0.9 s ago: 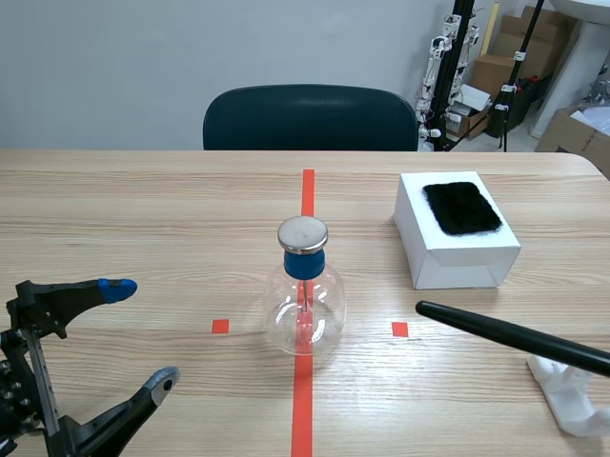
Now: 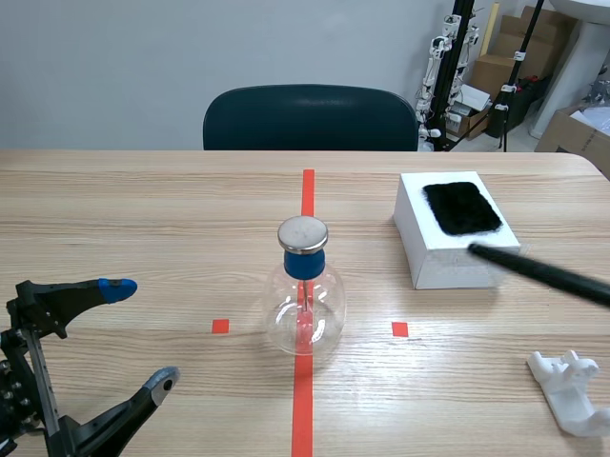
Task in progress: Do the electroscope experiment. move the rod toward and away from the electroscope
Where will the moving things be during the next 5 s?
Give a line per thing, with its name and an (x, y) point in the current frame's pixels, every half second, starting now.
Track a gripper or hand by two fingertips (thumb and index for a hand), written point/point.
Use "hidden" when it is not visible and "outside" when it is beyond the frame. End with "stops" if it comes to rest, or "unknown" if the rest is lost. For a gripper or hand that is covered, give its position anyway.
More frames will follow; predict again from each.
black rod: (551, 276) (589, 92) (549, 72) (488, 139) (460, 173) (455, 186) (471, 194) (518, 195) (565, 195) (584, 223) (577, 276)
hand on the left: outside outside outside (126, 124)/(122, 131) (256, 128)/(250, 136) (472, 136)/(463, 144) (601, 127)/(592, 135) (598, 93)/(595, 99) (594, 59)/(598, 64) (593, 29)/(588, 35) (501, 22)/(497, 31)
hand on the right: outside (86, 92)/(93, 96) (146, 106)/(153, 109) (238, 68)/(243, 72) outside outside outside outside outside outside (567, 84)/(570, 95)
robot's right gripper: outside outside outside outside (569, 183)/(573, 171) (570, 185)/(573, 173) (576, 172)/(581, 159) outside outside outside outside

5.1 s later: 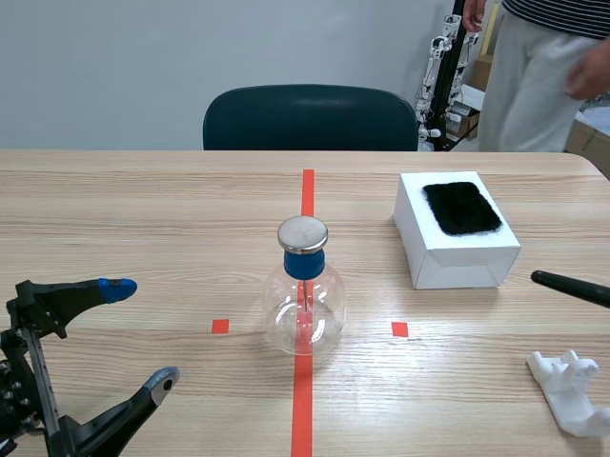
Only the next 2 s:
hand on the right: (567, 84)/(570, 95) (325, 50)/(328, 67) (247, 72)/(251, 85) (170, 94)/(173, 103) (92, 116)/(96, 122)

